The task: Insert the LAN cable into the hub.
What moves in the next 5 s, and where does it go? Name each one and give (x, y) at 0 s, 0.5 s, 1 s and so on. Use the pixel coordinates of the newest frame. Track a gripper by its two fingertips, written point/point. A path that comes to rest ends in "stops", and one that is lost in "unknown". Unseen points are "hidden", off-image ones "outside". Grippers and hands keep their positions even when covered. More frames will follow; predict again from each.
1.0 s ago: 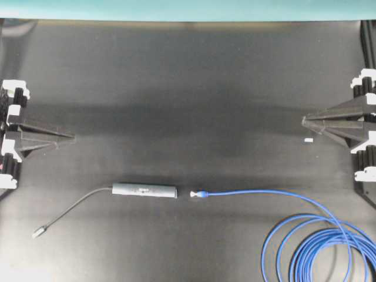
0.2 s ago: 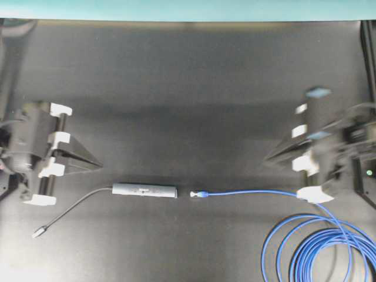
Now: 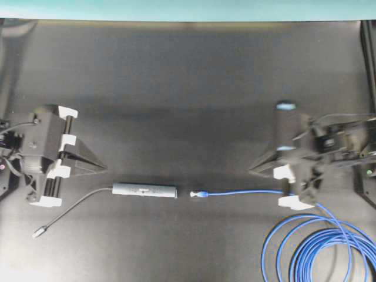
silver USB hub: (144, 190) (144, 190) (144, 190) (144, 190) (144, 191) (144, 192) (142, 190) (137, 188) (130, 189) (133, 189) (135, 189)
robot's left gripper: (117, 165)/(116, 169) (126, 171)/(126, 175) (138, 163)/(133, 197) (139, 166)/(134, 200) (151, 174)/(147, 205) (152, 185)/(150, 198) (160, 180)/(159, 193) (147, 178)/(145, 192) (145, 180)/(144, 194) (147, 180)/(146, 194) (149, 180)/(147, 194)
robot's right gripper: (248, 169)/(248, 164) (233, 200)/(231, 160) (227, 200)/(225, 161) (223, 200)/(220, 160) (223, 202)/(220, 161) (224, 203)/(222, 163) (223, 205)/(221, 166) (206, 211)/(204, 175) (201, 203)/(201, 183) (198, 200)/(198, 191) (184, 199)/(184, 190)

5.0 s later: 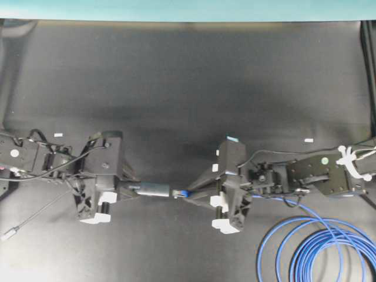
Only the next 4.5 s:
silver USB hub: (135, 189) (136, 189) (137, 189) (140, 190) (142, 191) (143, 190) (143, 187) stops
robot's left gripper: (149, 180)/(148, 194) (151, 180)/(149, 195) (152, 180)/(150, 195) (157, 181)/(156, 195) (162, 183)/(160, 197) (157, 182)/(155, 197) (154, 176)/(153, 191) (156, 165)/(155, 198) (141, 158)/(135, 197) unknown
robot's right gripper: (183, 199)/(184, 189) (179, 200)/(179, 190) (178, 197)/(179, 188) (177, 199)/(178, 189) (175, 200)/(176, 190) (185, 201)/(186, 187) (214, 215)/(214, 178) (241, 203)/(239, 164) (279, 192)/(272, 148) unknown

